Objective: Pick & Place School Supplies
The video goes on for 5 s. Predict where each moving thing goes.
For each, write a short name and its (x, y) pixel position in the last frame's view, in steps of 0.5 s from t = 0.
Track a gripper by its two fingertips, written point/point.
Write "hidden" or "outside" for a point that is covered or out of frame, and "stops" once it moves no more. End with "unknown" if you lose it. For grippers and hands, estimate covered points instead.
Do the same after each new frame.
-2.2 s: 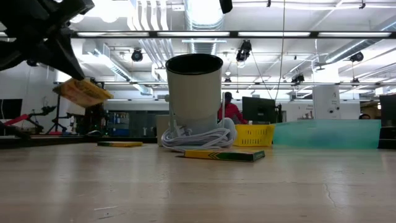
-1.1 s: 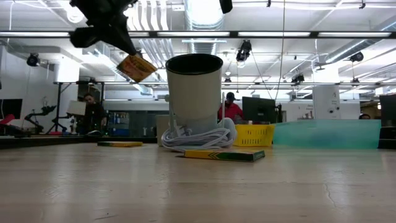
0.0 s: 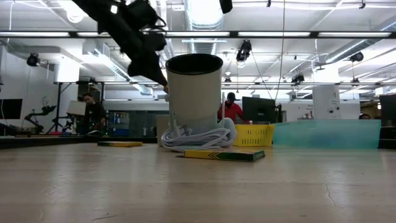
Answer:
robot's left gripper: (163, 82)/(163, 82) (173, 106)/(173, 106) (171, 121)/(171, 121) (170, 120)/(173, 119) (169, 105)/(172, 103) (150, 74)/(153, 71) (139, 68)/(141, 65) (116, 91)/(116, 88) (134, 106)/(140, 105) (121, 119)/(127, 120) (119, 135)/(125, 136)

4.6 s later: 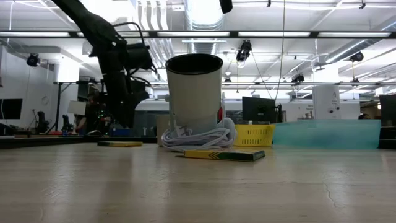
yellow and green crayon box: (120, 144) (120, 144) (111, 145) (97, 149) (77, 158) (55, 166) (59, 172) (73, 176) (111, 173) (139, 170) (143, 170)
robot's left gripper: (123, 123)/(129, 124) (119, 137)/(124, 139) (102, 149)/(107, 150) (87, 153)/(88, 155) (68, 156)/(61, 155) (50, 167)/(34, 169) (62, 165)/(33, 173) (81, 175)/(50, 186) (117, 161)/(95, 172) (136, 159)/(116, 167) (141, 155)/(122, 163)
robot's right gripper: outside outside outside outside outside outside outside outside (245, 85)/(241, 93) (239, 115)/(237, 120) (235, 112)/(233, 118)

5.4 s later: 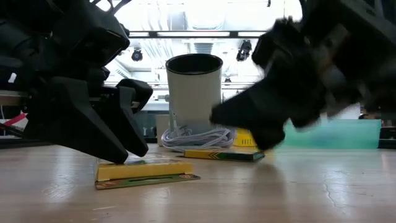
yellow and green crayon box: (145, 170) (145, 170) (145, 170) (146, 170) (147, 171) (171, 174) (187, 176) (187, 176) (184, 174) stops
yellow and green crayon box: (223, 155) (217, 154) (210, 154) stops
robot's left gripper: (142, 155)/(123, 162) (141, 157)/(122, 163) (140, 157)/(122, 163) (143, 154)/(125, 159) (144, 151)/(124, 156) (152, 159)/(133, 166) (188, 164)/(173, 174) (194, 112)/(184, 114) (125, 123)/(117, 112) (102, 172)/(92, 168) (116, 166)/(112, 162)
robot's right gripper: (211, 113)/(209, 120) (201, 111)/(198, 117) (213, 89)/(207, 92) (220, 152)/(215, 150) (220, 157)/(215, 154) (219, 157)/(215, 154) (228, 171)/(223, 168) (230, 174)/(225, 171) (226, 170)/(221, 167) (212, 150)/(208, 148) (207, 147)/(204, 145)

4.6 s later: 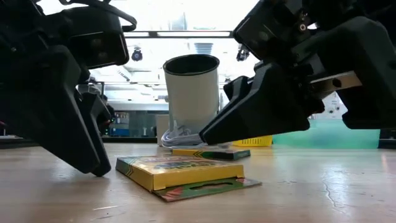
yellow and green crayon box: (183, 174) (183, 174) (183, 174) (184, 173) (186, 170) (188, 165) (190, 163) (192, 161) (192, 156) (185, 159) (184, 159)
robot's left gripper: (106, 171)/(97, 166) (105, 171)/(109, 158) (91, 169)/(112, 146) (98, 168)/(119, 147) (115, 164)/(135, 144) (111, 166)/(131, 146) (130, 158)/(149, 140) (140, 153)/(158, 135) (151, 145)/(162, 134) (155, 141)/(160, 136) (154, 142)/(159, 137)
robot's right gripper: (205, 141)/(201, 140) (210, 151)/(206, 149) (213, 155)/(209, 153) (217, 161)/(212, 158) (218, 163)/(213, 160) (224, 170)/(219, 167) (223, 169)/(218, 166) (222, 169)/(218, 166) (221, 167)/(216, 164) (220, 167)/(216, 164) (214, 76)/(209, 79)

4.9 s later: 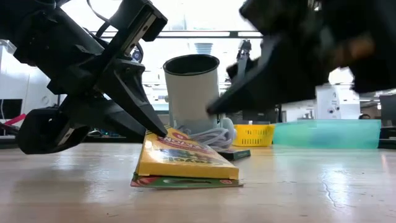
yellow and green crayon box: (184, 160) (184, 158) (180, 141) (181, 70) (186, 11) (185, 11) (181, 45) hidden hidden hidden hidden
robot's left gripper: (154, 142)/(159, 137) (154, 142)/(158, 137) (158, 116)/(162, 112) (165, 57)/(168, 52) outside outside (171, 37)/(172, 35) (172, 76)/(173, 75) (174, 102)/(176, 101) stops
robot's right gripper: (212, 117)/(208, 117) outside outside outside outside outside outside outside outside outside outside

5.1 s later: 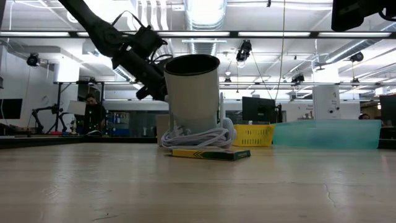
yellow and green crayon box: (210, 154) (210, 154) (210, 154) (210, 154) (210, 154) (210, 154) (210, 154) (209, 154) (206, 156) (210, 161) (230, 167)
robot's left gripper: (175, 100)/(178, 99) (193, 37)/(195, 35) outside outside (117, 58)/(118, 53) (109, 85)/(110, 82) (108, 87)/(110, 84) stops
robot's right gripper: outside outside outside outside (242, 66)/(241, 71) (228, 114)/(229, 116) (230, 131)/(231, 133) (233, 148)/(235, 149) (235, 156)/(236, 158) (243, 154)/(242, 157) (267, 152)/(265, 158)

